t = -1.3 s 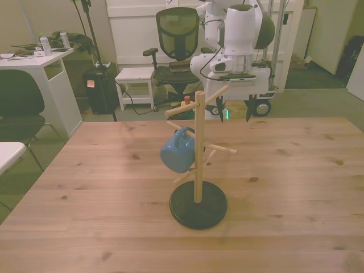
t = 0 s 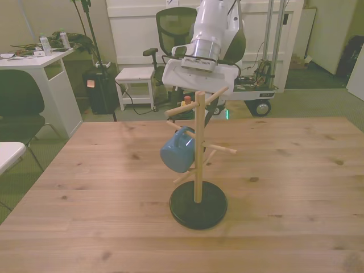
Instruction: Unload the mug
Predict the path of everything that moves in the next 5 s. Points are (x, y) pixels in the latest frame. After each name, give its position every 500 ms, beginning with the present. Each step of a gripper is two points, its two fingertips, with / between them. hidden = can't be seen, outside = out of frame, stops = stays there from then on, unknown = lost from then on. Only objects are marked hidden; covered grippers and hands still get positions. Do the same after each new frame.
blue mug: (181, 150) (181, 150) (181, 150) (180, 150) (179, 150) (176, 148) (175, 147) (180, 145) (186, 139) (191, 129) (186, 127)
gripper: (177, 122)/(205, 127) (168, 127)/(197, 134) (157, 133)/(186, 141) (150, 139)/(179, 149) (148, 143)/(173, 152) (155, 146)/(168, 150) (162, 147)/(165, 148) (168, 145)/(168, 145) (173, 137)/(173, 137) (179, 126)/(179, 126) (173, 124)/(173, 124)

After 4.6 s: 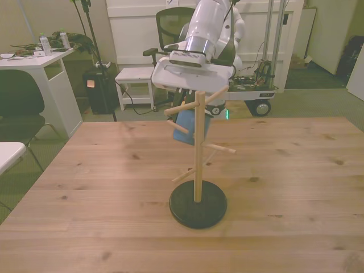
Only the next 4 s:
blue mug: (192, 127) (184, 127) (171, 109) (165, 106) (164, 112) (166, 124) (168, 136) stops
gripper: (178, 125)/(178, 125) (171, 124)/(171, 124) (156, 106)/(156, 106) (148, 100)/(148, 100) (162, 117)/(162, 117) (163, 131)/(163, 131) (161, 136)/(161, 136) (160, 135)/(162, 136) (157, 110)/(168, 111)

